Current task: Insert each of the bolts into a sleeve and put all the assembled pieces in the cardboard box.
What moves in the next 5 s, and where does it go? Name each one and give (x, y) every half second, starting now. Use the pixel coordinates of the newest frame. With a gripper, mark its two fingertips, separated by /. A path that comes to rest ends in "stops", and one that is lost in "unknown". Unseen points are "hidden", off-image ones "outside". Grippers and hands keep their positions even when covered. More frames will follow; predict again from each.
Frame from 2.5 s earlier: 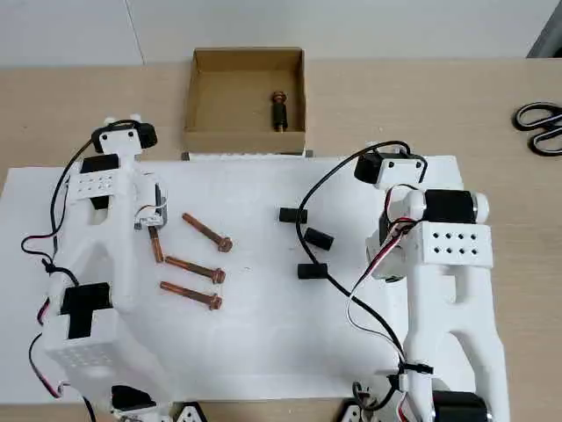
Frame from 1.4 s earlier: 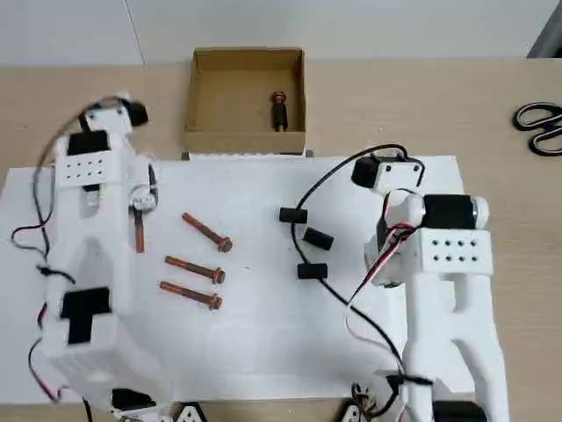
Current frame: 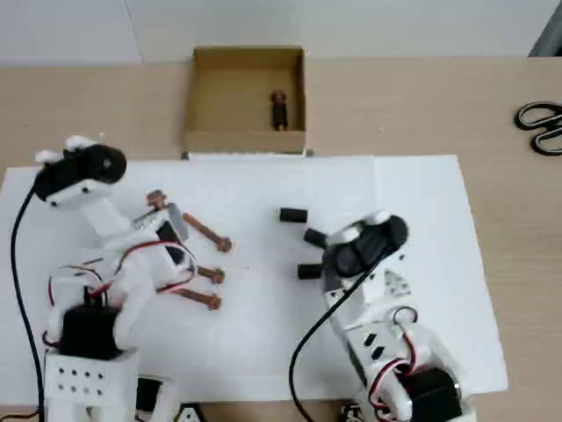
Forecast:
copper flange bolt: (169, 224) (198, 209) (238, 229) (251, 237) (256, 250) (259, 275) (263, 276) (269, 278) hidden hidden hidden
black cylindrical sleeve: hidden (284, 260) (268, 271) (268, 272) (268, 272) hidden (269, 273) (270, 274) hidden hidden hidden
left gripper: (155, 210)/(171, 204) (177, 192)/(195, 184) (220, 211)/(241, 205) (235, 219)/(255, 214) (241, 233)/(261, 230) (244, 260)/(265, 259) (245, 264)/(272, 262) (235, 258)/(268, 259) (213, 254)/(241, 256) (188, 256)/(206, 256) (175, 258)/(187, 257)
right gripper: (327, 259)/(343, 251) (277, 271)/(294, 259) (261, 281)/(278, 269) (260, 283)/(278, 271) (261, 284)/(279, 271) (262, 287)/(279, 275) (262, 285)/(279, 273) (262, 284)/(280, 272) (276, 274)/(294, 263) (302, 258)/(319, 249) (311, 222)/(329, 214)

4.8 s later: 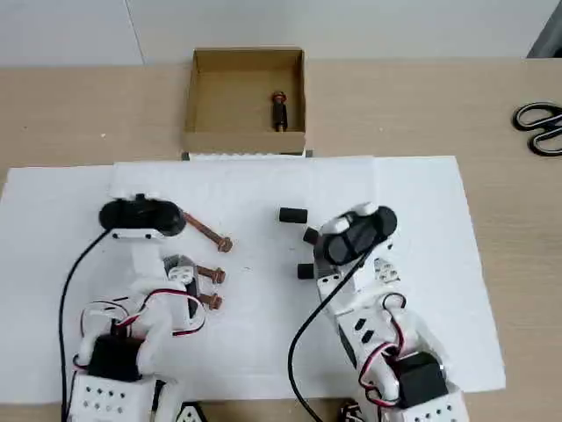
copper flange bolt: hidden hidden (296, 91) (277, 103) (259, 115) (247, 134) stops
black cylindrical sleeve: hidden (311, 176) (295, 89) (277, 103) (258, 117) (249, 134) hidden hidden hidden hidden hidden
right gripper: (317, 249)/(335, 240) (302, 182)/(320, 174) (284, 97)/(303, 90) (271, 109)/(288, 100) (257, 122)/(272, 109) (262, 125)/(288, 113) (282, 161)/(307, 150) (295, 194)/(318, 181) (299, 223)/(322, 207) (296, 239)/(320, 222) (303, 247)/(324, 227)

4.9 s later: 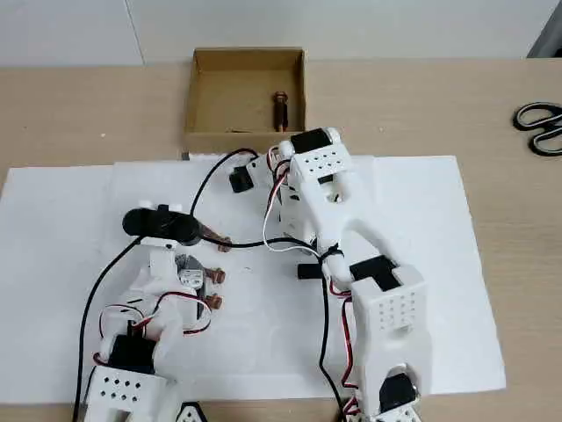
left gripper: (179, 256)/(191, 256) (179, 256)/(191, 256) (179, 256)/(191, 256) (179, 256)/(191, 256) (175, 253)/(187, 253) (153, 239)/(165, 239) (141, 235)/(151, 236) (155, 243)/(158, 253) (170, 250)/(166, 272) (183, 258)/(177, 288) (189, 263)/(182, 292)
right gripper: (302, 247)/(324, 226) (305, 248)/(322, 229) (308, 248)/(321, 232) (311, 247)/(320, 232) (315, 239)/(325, 224) (330, 240)/(343, 228) (365, 269)/(379, 259) (374, 283)/(390, 274) (380, 293)/(396, 284) (381, 296)/(397, 287) (391, 300)/(407, 291)

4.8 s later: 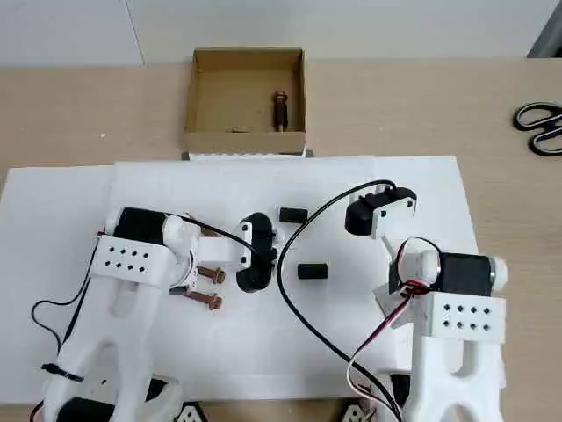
left gripper: (188, 263)/(182, 292) (190, 264)/(184, 293) (192, 265)/(185, 293) (193, 264)/(187, 292) (195, 260)/(189, 286) (198, 257)/(192, 283) (201, 258)/(195, 282) (204, 259)/(198, 281) (204, 264)/(200, 281) (204, 266)/(201, 278) (206, 231)/(204, 242)
right gripper: (385, 299)/(400, 290) (400, 301)/(417, 293) (416, 303)/(433, 297) (421, 304)/(438, 299) (421, 304)/(438, 299) (421, 304)/(438, 299) (421, 304)/(438, 299) (421, 304)/(438, 299) (421, 304)/(438, 299) (421, 304)/(438, 299) (416, 296)/(433, 292)

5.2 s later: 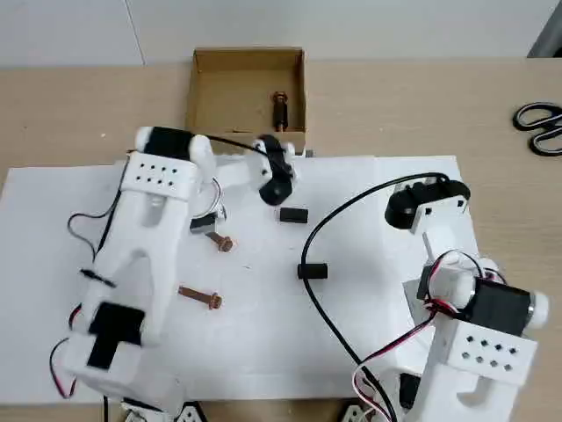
copper flange bolt: hidden hidden (185, 178) (185, 197) (225, 217) (246, 226) (256, 227) (256, 229) (265, 236) hidden hidden
black cylindrical sleeve: hidden hidden (368, 261) (329, 265) (291, 278) (279, 279) (279, 280) (279, 280) (279, 280) hidden hidden
left gripper: (208, 208)/(205, 221) (193, 184)/(203, 192) (172, 164)/(191, 166) (169, 181)/(189, 173) (206, 201)/(229, 194) (228, 210)/(252, 206) (241, 210)/(263, 206) (241, 214)/(263, 209) (249, 221)/(271, 217) (257, 242)/(278, 240) (257, 252)/(281, 253)
right gripper: (413, 291)/(430, 287) (408, 269)/(427, 266) (355, 262)/(378, 257) (317, 266)/(339, 258) (278, 280)/(299, 270) (267, 279)/(288, 270) stops

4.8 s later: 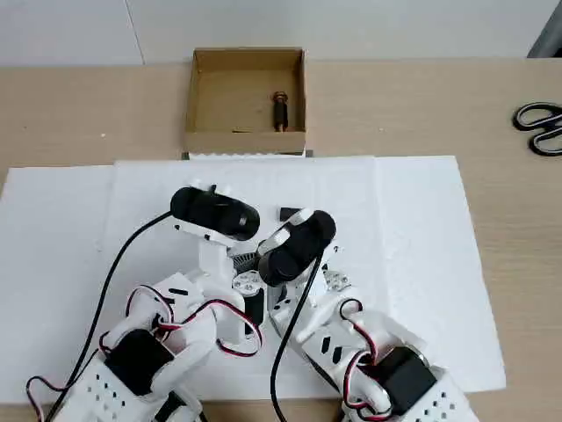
copper flange bolt: hidden hidden hidden hidden (300, 139) (280, 91) (258, 96) (249, 106) (252, 108) stops
black cylindrical sleeve: hidden hidden (289, 273) (320, 249) (299, 141) hidden hidden hidden hidden (258, 112) (258, 112)
left gripper: (262, 254)/(283, 254) (243, 246)/(270, 249) (219, 236)/(251, 244) (164, 251)/(177, 252) (173, 261)/(184, 264) (173, 261)/(184, 264) (173, 261)/(184, 264) (173, 261)/(184, 264) (173, 261)/(184, 264) (173, 261)/(184, 264) (148, 253)/(160, 254)
right gripper: (268, 282)/(286, 271) (272, 278)/(291, 268) (277, 273)/(298, 265) (308, 248)/(329, 241) (290, 149)/(310, 140) (272, 100)/(290, 91) (253, 105)/(268, 94) (254, 124)/(269, 112) (269, 141)/(288, 130) (284, 158)/(307, 148) (305, 226)/(327, 212)

